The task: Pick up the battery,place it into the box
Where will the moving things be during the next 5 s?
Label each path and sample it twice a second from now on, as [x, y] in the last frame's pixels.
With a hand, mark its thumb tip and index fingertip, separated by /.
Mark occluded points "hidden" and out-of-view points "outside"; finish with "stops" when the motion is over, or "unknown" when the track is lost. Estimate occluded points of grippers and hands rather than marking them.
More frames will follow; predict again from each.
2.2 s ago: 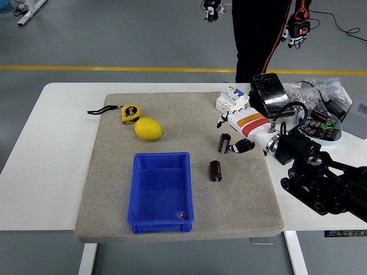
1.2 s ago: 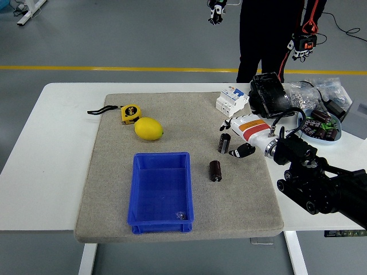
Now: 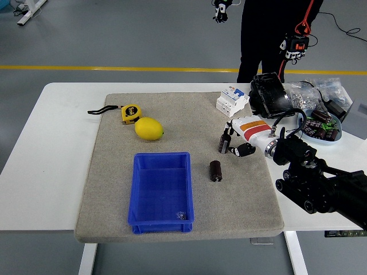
black cylindrical battery: [224, 143] [224, 143] [224, 143] [225, 143] [225, 144] [226, 145] [229, 154] [232, 157] [231, 157] [234, 157] [238, 158]
white robot hand: [229, 149]/[224, 136] [226, 152]/[221, 130] [224, 151]/[220, 131] [224, 150]/[221, 136] [223, 150]/[221, 138] [221, 148]/[221, 137] [223, 144]/[223, 136] [225, 146]/[224, 134] [225, 155]/[223, 140] [226, 163]/[225, 147] [229, 166]/[230, 152]
gloved human hand on the right: [280, 53]/[287, 61] [278, 53]/[284, 62] [279, 52]/[285, 61] [280, 51]/[285, 60] [278, 47]/[284, 55] [279, 40]/[284, 49] stops

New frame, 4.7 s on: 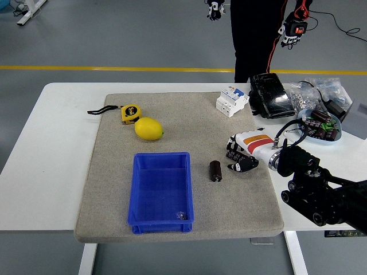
black cylindrical battery: [237, 156] [239, 158] [241, 159] [237, 156] [226, 146] [189, 147] [164, 172] [153, 186] stops
white robot hand: [228, 167]/[228, 150] [230, 165]/[231, 153] [230, 161]/[232, 154] [227, 158]/[229, 152] [216, 148]/[218, 142] [177, 149]/[179, 141] [151, 173]/[150, 163] [158, 177]/[143, 136] [187, 161]/[178, 122] [204, 177]/[199, 145] [206, 183]/[204, 159]

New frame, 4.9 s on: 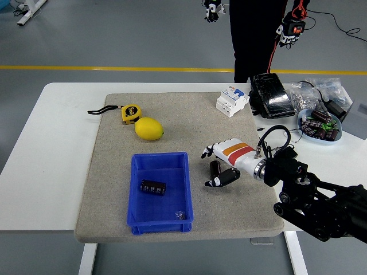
white robot hand: [205, 184]/[202, 157] [208, 182]/[210, 164] [209, 179]/[212, 166] [213, 179]/[210, 161] [217, 183]/[208, 156] [223, 188]/[208, 157] [225, 189]/[211, 162] [224, 189]/[214, 166] [222, 187]/[216, 167] [220, 183]/[215, 164] [221, 179]/[215, 160]
gloved human hand on the left: [205, 18]/[210, 22] [204, 19]/[209, 22] [204, 19]/[209, 22] [204, 19]/[209, 23] [203, 19]/[209, 23] [203, 19]/[208, 23] [203, 20]/[208, 23] [203, 21]/[209, 24] [208, 27]/[213, 29] [219, 38]/[224, 40] [217, 30]/[222, 34]
gloved human hand on the right: [276, 38]/[281, 46] [275, 38]/[280, 47] [274, 38]/[279, 47] [275, 38]/[280, 47] [275, 38]/[280, 46] [274, 38]/[279, 46] [274, 38]/[280, 46] [278, 39]/[283, 47] [300, 49]/[305, 57] [342, 71]/[345, 83] [340, 88]/[350, 99]

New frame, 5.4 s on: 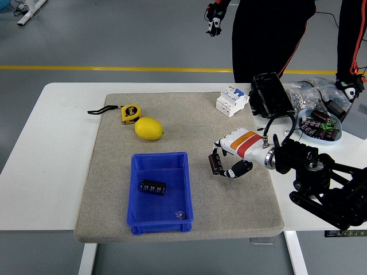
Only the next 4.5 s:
black cylindrical battery: [216, 164] [200, 147] [181, 152] [175, 174] [179, 183] stops
white robot hand: [220, 173]/[214, 153] [204, 157]/[199, 136] [185, 163]/[179, 141] [177, 184]/[163, 150] [176, 189]/[158, 142] [180, 173]/[170, 124] [192, 147]/[192, 102] [232, 111]/[226, 90] [288, 84]/[265, 83] [303, 85]/[286, 84]
gloved human hand on the left: [206, 33]/[213, 36] [212, 39]/[218, 42] [214, 45]/[220, 48] [215, 47]/[221, 50] [216, 47]/[222, 49] [217, 47]/[222, 50] [217, 48]/[222, 51] [215, 49]/[221, 52] [207, 49]/[207, 55] [189, 50]/[174, 63]

